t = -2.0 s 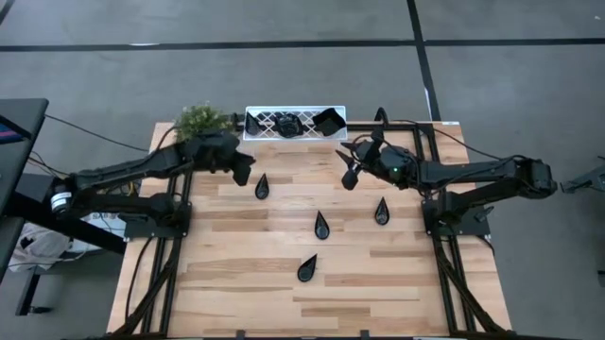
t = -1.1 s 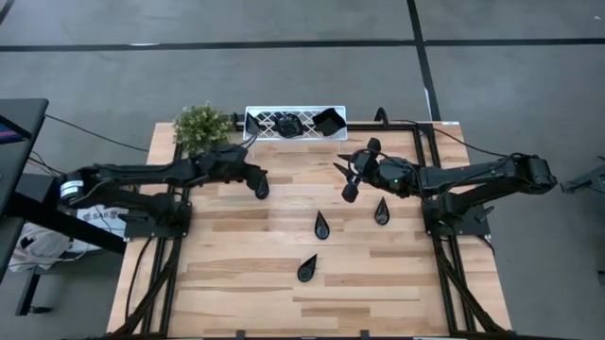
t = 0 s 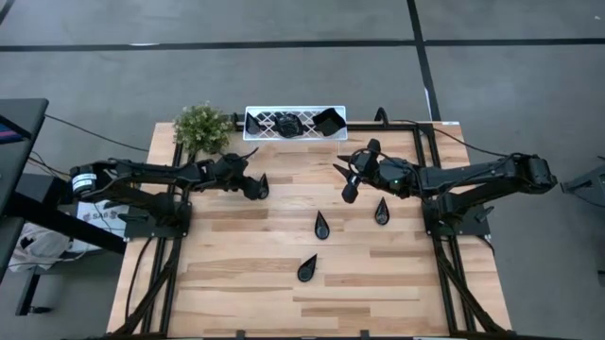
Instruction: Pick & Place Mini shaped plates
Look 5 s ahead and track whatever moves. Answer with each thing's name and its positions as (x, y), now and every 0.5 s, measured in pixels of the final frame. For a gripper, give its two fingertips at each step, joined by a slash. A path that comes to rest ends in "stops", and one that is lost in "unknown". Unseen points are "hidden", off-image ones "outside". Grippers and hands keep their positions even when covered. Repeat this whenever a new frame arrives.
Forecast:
black teardrop mini plate: (262, 187) (262, 187) (262, 188) (265, 193) (267, 191) (265, 184) (262, 177) (258, 155) (253, 133) (251, 120) (251, 118)
robot's left gripper: (252, 181)/(258, 184) (254, 184)/(259, 187) (254, 185)/(259, 188) (259, 192)/(260, 193) (264, 193)/(264, 193) (261, 179)/(261, 179) (259, 182)/(259, 182) (256, 149)/(256, 149) (257, 130)/(257, 130) (252, 128)/(252, 128) (247, 124)/(247, 124)
robot's right gripper: (333, 164)/(337, 158) (333, 164)/(337, 158) (333, 164)/(337, 158) (333, 164)/(337, 158) (333, 165)/(337, 159) (331, 176)/(334, 169) (329, 179)/(332, 174) (329, 172)/(332, 165) (332, 160)/(336, 152) stops

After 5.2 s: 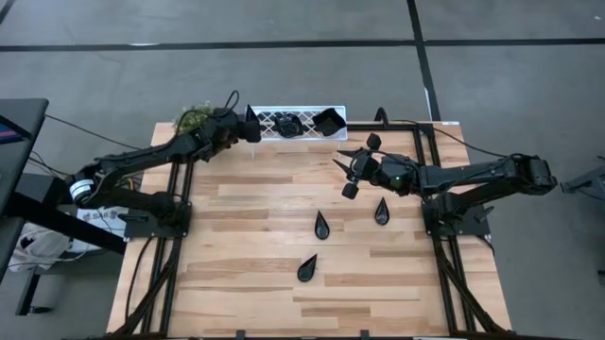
robot's left gripper: (246, 123)/(246, 123) (245, 123)/(245, 123) (245, 123)/(245, 123) (245, 125)/(249, 125) (272, 152)/(275, 153) (270, 186)/(272, 188) (264, 205)/(265, 208) (258, 227)/(259, 231) (258, 221)/(258, 225) (259, 214)/(260, 217) (261, 203)/(263, 206)
robot's right gripper: (333, 159)/(337, 152) (333, 159)/(337, 152) (333, 159)/(337, 152) (333, 159)/(337, 152) (332, 159)/(336, 152) (329, 164)/(333, 157) (337, 164)/(342, 156) (337, 199)/(340, 193) (331, 223)/(335, 217) (374, 201)/(380, 196) (387, 202)/(394, 200)

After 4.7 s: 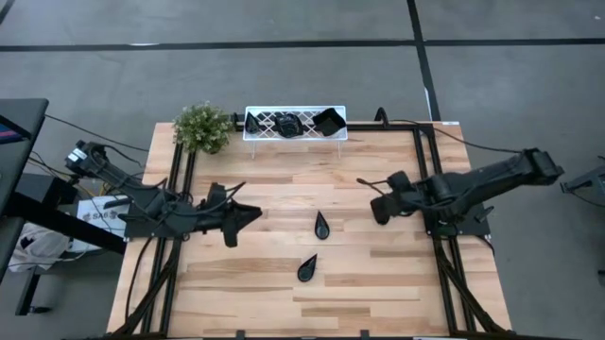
black teardrop mini plate: hidden hidden (381, 211) (380, 211) (369, 210) (347, 203) (325, 195) (304, 186) (294, 184) stops
robot's left gripper: (260, 209)/(262, 212) (262, 201)/(263, 204) (262, 200)/(263, 203) (262, 200)/(263, 203) (262, 200)/(263, 203) (262, 197)/(264, 200) (265, 189)/(268, 192) (281, 200)/(284, 204) (281, 203)/(285, 206) (274, 191)/(278, 195) (274, 191)/(278, 194)
robot's right gripper: (378, 201)/(384, 199) (384, 205)/(391, 203) (383, 210)/(389, 207) (380, 212)/(383, 211) (372, 212)/(372, 212) (350, 199)/(350, 199) (328, 179)/(328, 179) (304, 175)/(304, 175) (296, 178)/(296, 178) stops

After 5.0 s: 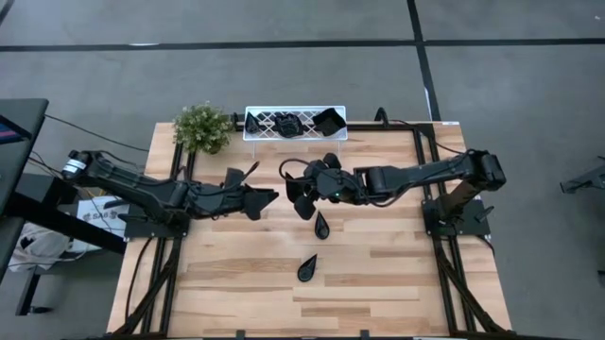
black teardrop mini plate: (293, 187) (292, 188) (292, 188) (290, 189) (289, 190) (288, 189) (288, 189) (286, 184) (279, 173) (258, 146) (251, 123)
robot's left gripper: (274, 191)/(278, 194) (281, 198)/(286, 200) (282, 190)/(287, 192) (283, 189)/(288, 190) (283, 188)/(287, 190) (284, 188)/(286, 188) (285, 187)/(286, 187) (285, 187)/(285, 187) (279, 172)/(279, 173) (253, 142)/(254, 142) (240, 113)/(240, 113)
robot's right gripper: (294, 181)/(294, 181) (293, 183)/(293, 183) (293, 181)/(293, 181) (291, 183)/(291, 183) (290, 186)/(290, 186) (290, 183)/(290, 183) (289, 184)/(290, 183) (286, 184)/(291, 177) (293, 174)/(297, 166) (308, 143)/(314, 136) (313, 118)/(317, 111)

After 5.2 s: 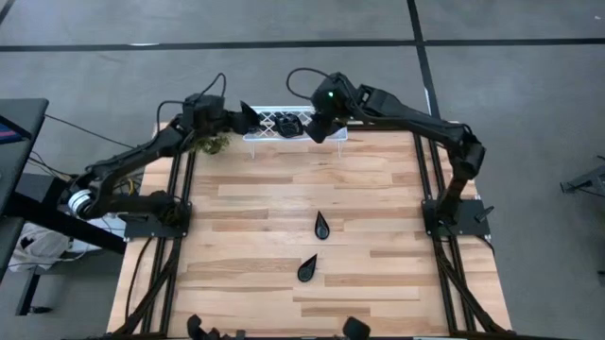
robot's left gripper: (246, 114)/(246, 114) (248, 116)/(248, 117) (242, 117)/(243, 117) (243, 115)/(244, 116) (245, 117)/(247, 117) (247, 116)/(250, 118) (264, 138)/(266, 140) (273, 178)/(274, 180) (275, 198)/(276, 200) stops
robot's right gripper: (310, 117)/(314, 111) (305, 121)/(308, 115) (304, 121)/(308, 115) (304, 121)/(308, 115) (304, 121)/(308, 115) (304, 121)/(308, 115) (316, 135)/(320, 129) (330, 189)/(334, 184) (328, 220)/(331, 214) (325, 233)/(328, 227) (325, 227)/(327, 224)

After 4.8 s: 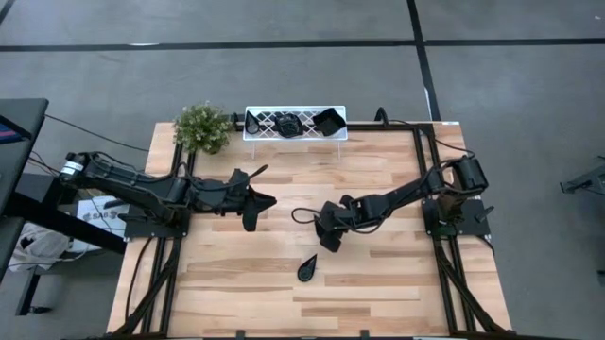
black teardrop mini plate: (321, 227) (320, 225) (315, 212) (309, 202) (303, 195) (306, 187) (307, 183) (300, 188) (298, 196) stops
robot's left gripper: (275, 199)/(276, 201) (275, 199)/(276, 201) (274, 197)/(275, 199) (282, 189)/(285, 191) (285, 188)/(288, 189) (287, 190)/(290, 191) (285, 182)/(289, 183) (285, 186)/(289, 187) (286, 190)/(289, 194) (286, 192)/(289, 196) (287, 195)/(290, 197)
robot's right gripper: (324, 231)/(327, 225) (325, 225)/(325, 225) (318, 215)/(318, 215) (313, 201)/(313, 201) (307, 195)/(307, 195) (310, 187)/(310, 187) (308, 185)/(308, 185) (304, 187)/(304, 187) (301, 196)/(301, 196) stops

